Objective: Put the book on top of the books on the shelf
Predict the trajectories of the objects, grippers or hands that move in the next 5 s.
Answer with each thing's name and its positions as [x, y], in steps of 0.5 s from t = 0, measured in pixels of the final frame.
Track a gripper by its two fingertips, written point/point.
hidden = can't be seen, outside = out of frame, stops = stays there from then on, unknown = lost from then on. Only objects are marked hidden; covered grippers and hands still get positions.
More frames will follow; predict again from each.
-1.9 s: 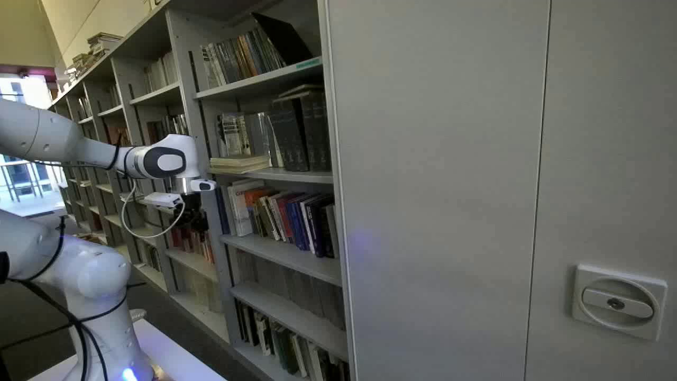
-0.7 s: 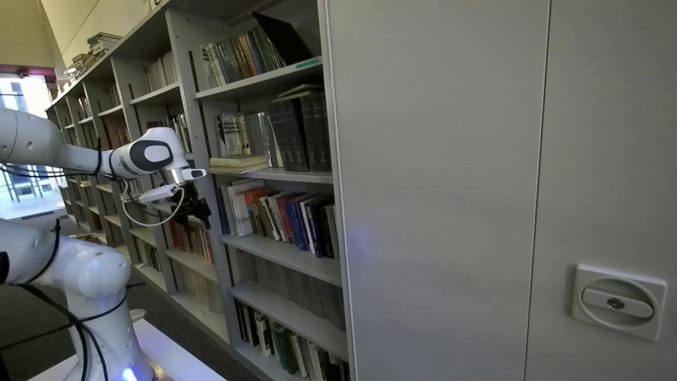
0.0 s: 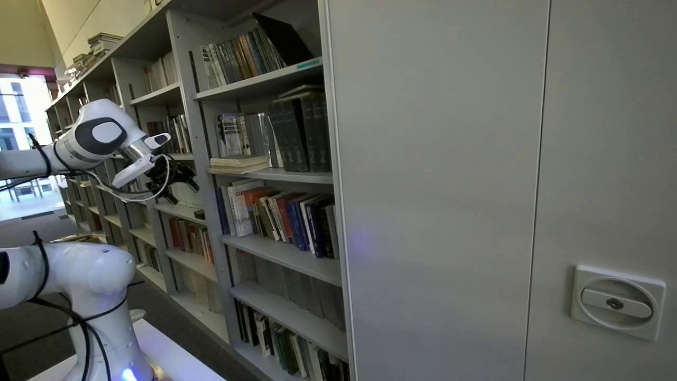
gripper: [198, 190]/[179, 202] [199, 191]/[179, 202] [189, 167]/[170, 183] [171, 157]/[153, 174] [170, 155]/[153, 173] [163, 134]/[153, 156] [159, 127]/[152, 149] [159, 127]/[152, 149] [159, 127]/[152, 149] [159, 127]/[152, 149] [173, 127]/[168, 148]

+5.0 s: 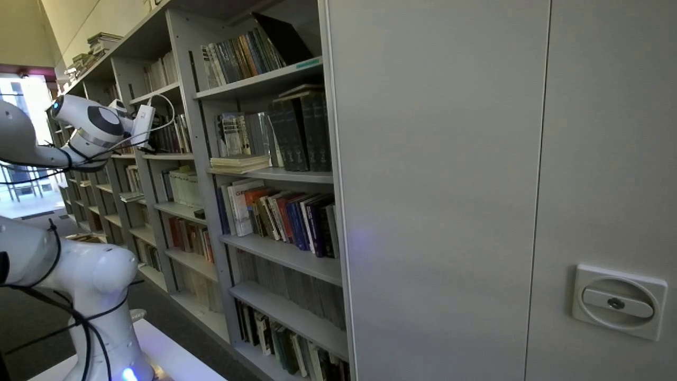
gripper: [173, 127]/[168, 148] [198, 134]/[193, 154] [199, 135]/[194, 154] [210, 136]/[205, 155] [220, 137]/[215, 156] [226, 142]/[221, 161] [228, 146]/[224, 165] [226, 145]/[222, 163] [228, 140]/[225, 158] stops

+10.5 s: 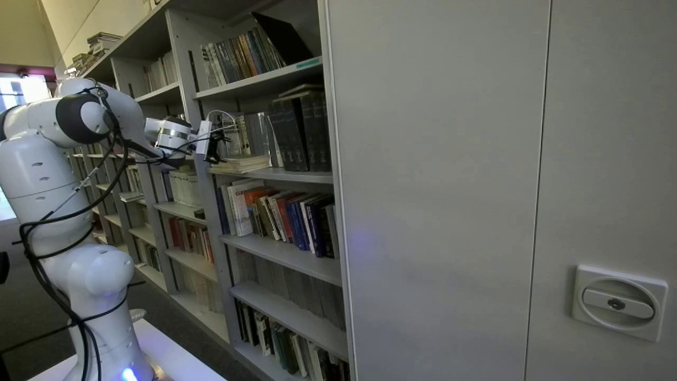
gripper: [230, 141]/[228, 159] [232, 143]/[229, 161] [231, 149]/[229, 159] [231, 153]/[230, 155] [225, 151]/[225, 154] [216, 152]/[216, 154] [216, 155]/[216, 157] [220, 152]/[219, 154] [221, 152]/[221, 154] [227, 152]/[227, 154] [227, 154]/[226, 156]

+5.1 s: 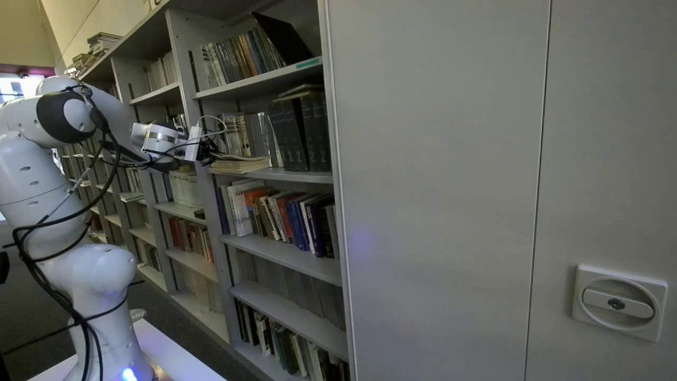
thin book: [238, 160] [238, 160] [238, 161] [238, 161] [238, 161] [238, 161] [238, 160] [238, 154] [236, 149] [229, 139] [215, 112]
gripper: [226, 155]/[225, 157] [225, 153]/[224, 159] [221, 146]/[219, 163] [218, 143]/[215, 162] [221, 145]/[219, 164] [230, 151]/[227, 170] [231, 145]/[229, 164] [231, 141]/[230, 153] [232, 145]/[232, 147] [222, 137]/[222, 139] [201, 105]/[201, 108]

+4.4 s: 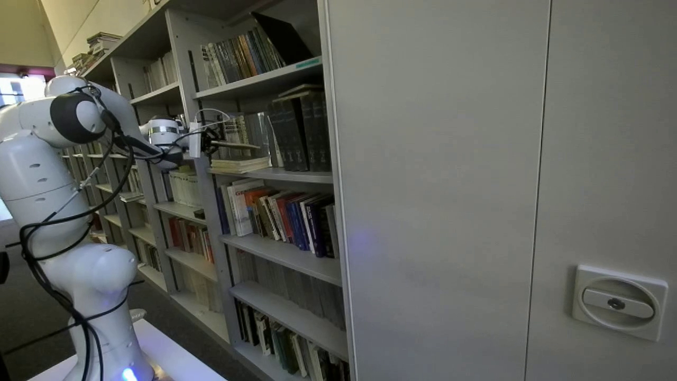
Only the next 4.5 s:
thin book: [233, 145] [216, 117] [213, 96] [221, 99] [228, 103] [231, 108] [224, 99] [226, 100] [229, 103] [233, 107]
gripper: [226, 141]/[226, 143] [204, 112]/[204, 114] [204, 92]/[205, 94] [217, 94]/[218, 96] [220, 98]/[220, 100] [222, 103]/[223, 105] [212, 93]/[213, 95] [222, 108]/[223, 111] [225, 115]/[226, 117] [222, 107]/[223, 109]

